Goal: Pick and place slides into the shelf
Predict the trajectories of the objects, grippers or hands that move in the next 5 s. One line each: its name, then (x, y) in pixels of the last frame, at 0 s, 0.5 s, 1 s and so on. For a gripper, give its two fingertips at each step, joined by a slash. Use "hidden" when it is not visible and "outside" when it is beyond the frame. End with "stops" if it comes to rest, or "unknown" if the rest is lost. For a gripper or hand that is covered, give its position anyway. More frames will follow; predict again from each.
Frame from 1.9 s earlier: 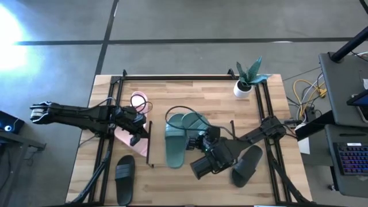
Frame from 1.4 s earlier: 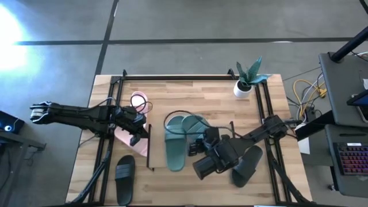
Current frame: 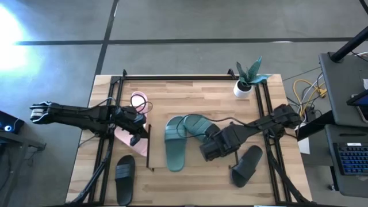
teal slide: (206, 134) (204, 141) (204, 141) (197, 147) (197, 147) (202, 148) (203, 148) (202, 149) (202, 151) stops
robot's left gripper: (150, 136)/(150, 136) (150, 136)/(150, 136) (150, 136)/(150, 136) (150, 136)/(150, 136) (150, 137)/(150, 137) (142, 133)/(142, 133) (156, 142)/(156, 142) (167, 148)/(167, 148) (169, 141)/(169, 141) (164, 136)/(164, 136) (175, 119)/(175, 119)
robot's right gripper: (218, 145)/(218, 145) (208, 147)/(208, 147) (222, 146)/(222, 146) (210, 161)/(210, 161) (217, 139)/(217, 139) (214, 138)/(214, 138) (223, 144)/(223, 144) (211, 151)/(212, 151) (211, 159)/(211, 159) (216, 163)/(216, 163) (206, 176)/(206, 176)

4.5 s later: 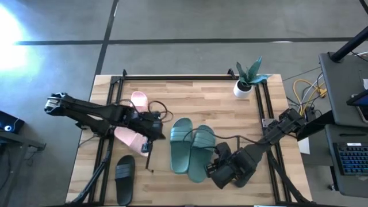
teal slide: (202, 154) (202, 154) (202, 154) (202, 152) (203, 150) (204, 147) (205, 146) (205, 147) (204, 152) stops
robot's left gripper: (164, 136)/(164, 136) (175, 119)/(175, 119) (180, 124)/(180, 124) (181, 130)/(181, 130) (180, 131)/(180, 131) (176, 126)/(176, 126) (163, 138)/(163, 138) (170, 140)/(170, 140) (173, 138)/(173, 138) (167, 136)/(167, 136) (170, 157)/(170, 157)
robot's right gripper: (216, 163)/(216, 163) (206, 176)/(206, 176) (200, 186)/(200, 185) (197, 189)/(197, 189) (199, 177)/(199, 177) (201, 179)/(201, 179) (207, 157)/(207, 157) (204, 168)/(204, 168) (202, 178)/(202, 178) (214, 153)/(214, 153) (209, 129)/(209, 129)

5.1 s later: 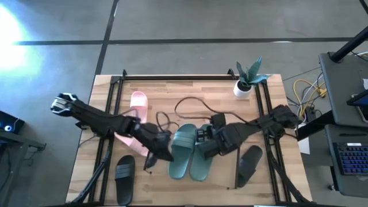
teal slide: (182, 151) (182, 151) (181, 152) (181, 152) (181, 152) (181, 152) (181, 145) (181, 137) (182, 131) (182, 129) (183, 128)
teal slide: (204, 152) (203, 154) (203, 157) (202, 158) (202, 158) (202, 158) (203, 148) (203, 139) (203, 131) (204, 129) (205, 128)
wooden shelf with black frame: (193, 156) (193, 156) (193, 156) (193, 156) (193, 156) (193, 156) (194, 148) (194, 140) (195, 133) stops
robot's left gripper: (173, 159)/(173, 159) (175, 160)/(175, 160) (175, 160)/(175, 160) (166, 148)/(166, 148) (162, 139)/(162, 139) (153, 139)/(153, 139) (146, 139)/(146, 139) (149, 141)/(149, 141) (153, 135)/(153, 135) (148, 131)/(148, 131) (137, 145)/(137, 145)
robot's right gripper: (210, 127)/(210, 127) (207, 133)/(207, 133) (207, 136)/(208, 136) (212, 138)/(213, 138) (221, 174)/(221, 174) (212, 193)/(212, 193) (213, 176)/(213, 176) (214, 157)/(214, 157) (213, 159)/(213, 159) (216, 179)/(216, 179) (238, 198)/(239, 197)

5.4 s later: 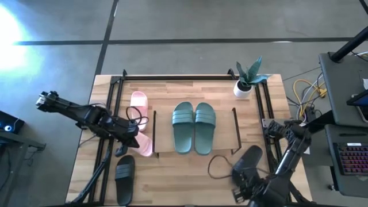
black slide: (247, 166) (246, 166) (245, 166) (245, 165) (240, 170) (216, 184) (191, 189) (190, 189) (184, 179) (182, 185) (170, 171)
robot's left gripper: (139, 147)/(139, 147) (141, 143)/(141, 143) (143, 141)/(143, 141) (143, 141)/(143, 141) (143, 141)/(143, 141) (146, 142)/(146, 142) (146, 142)/(146, 142) (145, 146)/(145, 146) (150, 156)/(150, 156) (150, 167)/(150, 167) (151, 164)/(151, 164)
robot's right gripper: (247, 188)/(254, 186) (247, 184)/(252, 177) (245, 177)/(250, 171) (241, 176)/(245, 170) (240, 172)/(240, 171) (214, 184)/(214, 184) (197, 188)/(197, 188) (194, 188)/(195, 188) (186, 177)/(194, 177) (183, 187)/(192, 188) (171, 175)/(180, 174)

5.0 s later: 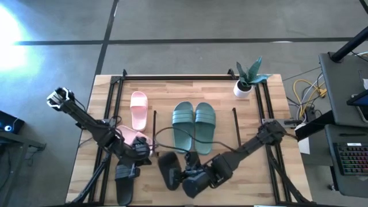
teal slide: (183, 128) (183, 128) (183, 128) (183, 128) (186, 128) (189, 128) (189, 125) (190, 122) (190, 121) stops
teal slide: (205, 128) (205, 128) (205, 128) (205, 128) (207, 128) (209, 127) (210, 126) (211, 124) stops
black slide: (170, 171) (168, 170) (167, 170) (167, 170) (174, 172) (181, 174) (182, 172) (182, 170) (182, 170) (190, 170) (205, 174)
wooden shelf with black frame: (196, 131) (196, 131) (196, 131) (196, 131) (198, 131) (201, 131) (201, 128) (202, 126) stops
robot's left gripper: (151, 164)/(151, 164) (150, 160)/(150, 160) (145, 163)/(145, 163) (149, 164)/(149, 164) (170, 173)/(170, 173) (171, 183)/(171, 183) (164, 152)/(164, 153) (160, 156)/(160, 156) (167, 170)/(167, 170) (181, 167)/(181, 167) (197, 176)/(197, 176)
robot's right gripper: (171, 175)/(180, 174) (174, 177)/(183, 174) (187, 182)/(193, 173) (187, 176)/(192, 168) (195, 179)/(199, 170) (205, 178)/(210, 169) (204, 177)/(209, 167) (205, 173)/(211, 165) (211, 178)/(218, 172) (216, 183)/(224, 178) (216, 182)/(223, 176)

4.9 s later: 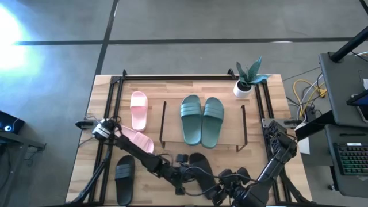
black slide: (204, 175) (208, 170) (208, 170) (209, 169) (209, 168) (210, 168) (211, 168) (217, 173) (225, 178) stops
robot's left gripper: (194, 176)/(194, 176) (197, 163)/(197, 163) (200, 156)/(200, 156) (195, 160)/(195, 160) (172, 159)/(172, 159) (155, 149)/(155, 149) (154, 149)/(154, 149) (155, 148)/(155, 148) (155, 146)/(155, 146) (155, 147)/(155, 147) (155, 149)/(155, 149)
robot's right gripper: (216, 182)/(223, 176) (218, 185)/(226, 179) (218, 184)/(226, 178) (222, 186)/(230, 180) (217, 176)/(223, 169) (213, 174)/(219, 167) (213, 165)/(218, 161) (223, 164)/(223, 164) (232, 169)/(232, 169) (233, 173)/(235, 171) (229, 181)/(234, 175)

